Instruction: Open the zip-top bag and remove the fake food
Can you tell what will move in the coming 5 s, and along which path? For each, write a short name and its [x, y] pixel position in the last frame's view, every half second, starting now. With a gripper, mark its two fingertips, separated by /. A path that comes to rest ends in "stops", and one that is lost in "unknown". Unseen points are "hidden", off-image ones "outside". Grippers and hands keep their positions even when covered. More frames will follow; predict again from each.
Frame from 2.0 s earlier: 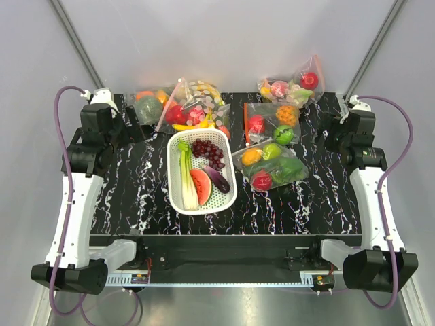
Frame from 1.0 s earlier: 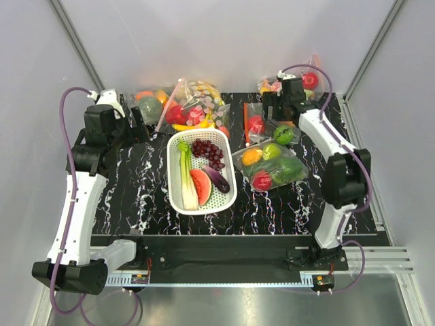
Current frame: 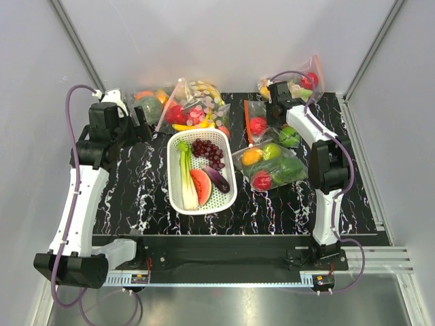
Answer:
orange-zip clear bag of fake food: [273, 124] [270, 122] [268, 126] [268, 139] [270, 149] [271, 152] [269, 154] [264, 154] [260, 154] stops
robot's left gripper: [123, 136]/[149, 130] [132, 128]/[156, 123] [192, 123]/[211, 122] [224, 128]/[242, 130] [235, 148]/[252, 145] [245, 154]/[252, 153] [251, 154]/[251, 154] [245, 146]/[245, 146] [247, 141]/[247, 141] stops
robot's right gripper: [272, 125]/[272, 125] [276, 114]/[276, 114] [278, 111]/[278, 111] [272, 127]/[272, 127] [274, 133]/[274, 133] [273, 137]/[273, 137] [272, 138]/[275, 137] [275, 141]/[293, 138] [274, 163]/[291, 158] [252, 172]/[267, 163] [251, 162]/[268, 154]

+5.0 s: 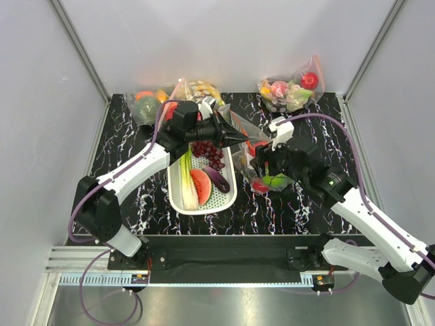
orange-zip clear bag of fake food: [260, 155] [260, 156] [261, 162] [265, 169] [273, 192] [258, 198] stops
robot's left gripper: [247, 138]/[248, 138] [247, 138]/[247, 137] [245, 145]/[245, 145] [240, 158]/[240, 158] [222, 157]/[233, 160] [232, 144]/[239, 156] [250, 162]/[253, 177] [256, 181]/[256, 182] stops
robot's right gripper: [251, 161]/[267, 153] [255, 156]/[256, 155] [259, 158]/[260, 157] [268, 170]/[269, 169] [273, 174]/[274, 174] [262, 186]/[263, 185] [255, 186]/[256, 186] [257, 186]/[257, 186] [264, 192]/[278, 183] [261, 188]/[273, 181] [260, 181]/[266, 178]

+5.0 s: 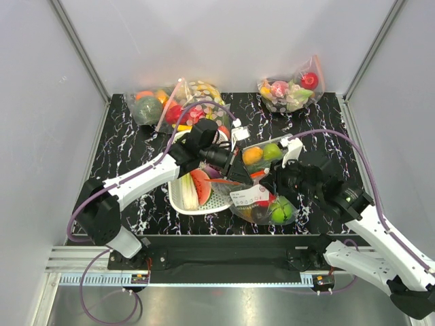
orange-zip clear bag of fake food: [257, 199] [257, 199] [257, 199] [257, 199] [257, 199] [258, 199] [259, 199] [260, 198] [260, 194] [259, 186] [258, 178]
robot's left gripper: [254, 183]/[254, 183] [253, 173]/[255, 178] [263, 161]/[265, 167] [266, 163]/[266, 169] [268, 170]/[268, 174] [268, 172]/[268, 173] [269, 172]/[269, 172] [267, 175]/[267, 176] [259, 175]/[260, 176] [246, 174]/[246, 175] [229, 178]/[229, 178]
robot's right gripper: [260, 181]/[265, 178] [261, 180]/[261, 180] [261, 180]/[261, 180] [261, 180]/[261, 180] [261, 181]/[261, 181] [263, 181]/[263, 181] [264, 180]/[264, 180] [268, 181]/[268, 181] [271, 175]/[271, 175] [273, 161]/[273, 161] [274, 150]/[274, 150]

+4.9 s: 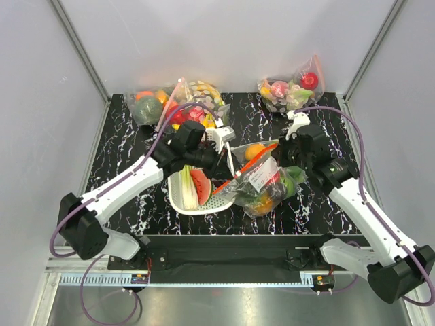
orange-zip clear bag of fake food: [258, 180] [258, 174] [256, 173] [255, 172] [255, 172] [255, 172] [255, 172] [256, 173] [259, 174] [263, 173] [268, 175]
robot's left gripper: [233, 177]/[233, 177] [223, 176]/[224, 177] [226, 154]/[238, 166] [229, 153]/[238, 165] [229, 158]/[237, 168] [232, 162]/[237, 168] [237, 166]/[237, 167] [237, 168]/[238, 169] [232, 174]/[233, 175] [227, 177]/[228, 178] [240, 179]/[240, 179]
robot's right gripper: [272, 152]/[272, 152] [273, 144]/[273, 144] [269, 145]/[269, 145] [270, 146]/[270, 146] [269, 146]/[269, 146] [270, 146]/[270, 146] [270, 147]/[270, 147] [272, 148]/[272, 148] [276, 146]/[276, 146] [281, 144]/[281, 144] [287, 140]/[288, 140]

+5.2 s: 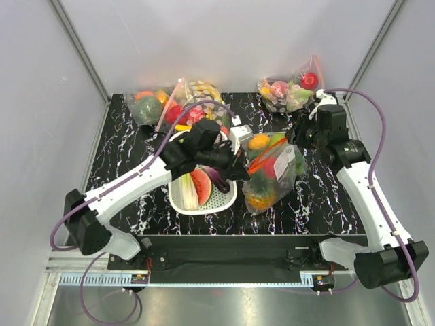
robot's left gripper: [249, 176]/[250, 177] [259, 183]/[260, 184] [261, 187]/[262, 188] [253, 167]/[268, 183] [255, 167]/[271, 178] [254, 166]/[255, 167] [241, 159]/[249, 163] [254, 138]/[269, 146] [258, 167]/[269, 175] [261, 170]/[272, 179] [267, 172]/[278, 182]
robot's right gripper: [286, 134]/[297, 136] [282, 148]/[297, 155] [280, 165]/[293, 173] [283, 169]/[283, 169] [280, 172]/[280, 172] [288, 174]/[288, 174] [288, 176]/[288, 176] [280, 175]/[280, 175] stops

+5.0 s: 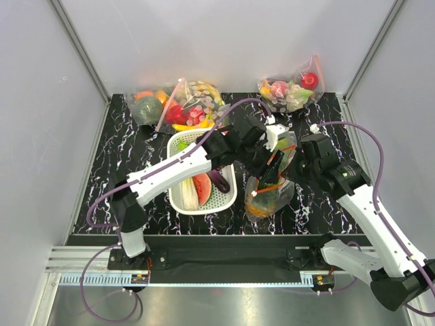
orange-zip clear bag of fake food: [268, 184] [268, 183] [268, 183] [266, 183] [259, 182] [255, 182] [252, 182] [255, 182] [260, 177] [254, 174] [249, 172]
robot's left gripper: [267, 172]/[278, 182] [258, 175]/[270, 185] [257, 179]/[268, 189] [262, 187]/[262, 187] [246, 179]/[247, 179] [243, 179]/[243, 179] [242, 178]/[242, 178] [244, 171]/[244, 171] [250, 161]/[250, 161] [241, 159]/[242, 159] [237, 156]/[237, 156]
robot's right gripper: [282, 174]/[282, 174] [284, 175]/[284, 175] [283, 175]/[283, 175] [281, 176]/[284, 177] [280, 165]/[298, 173] [269, 178]/[285, 187] [264, 184]/[278, 191] [273, 190]/[273, 190] [278, 187]/[278, 187] [270, 188]/[286, 194] [258, 189]/[275, 194]

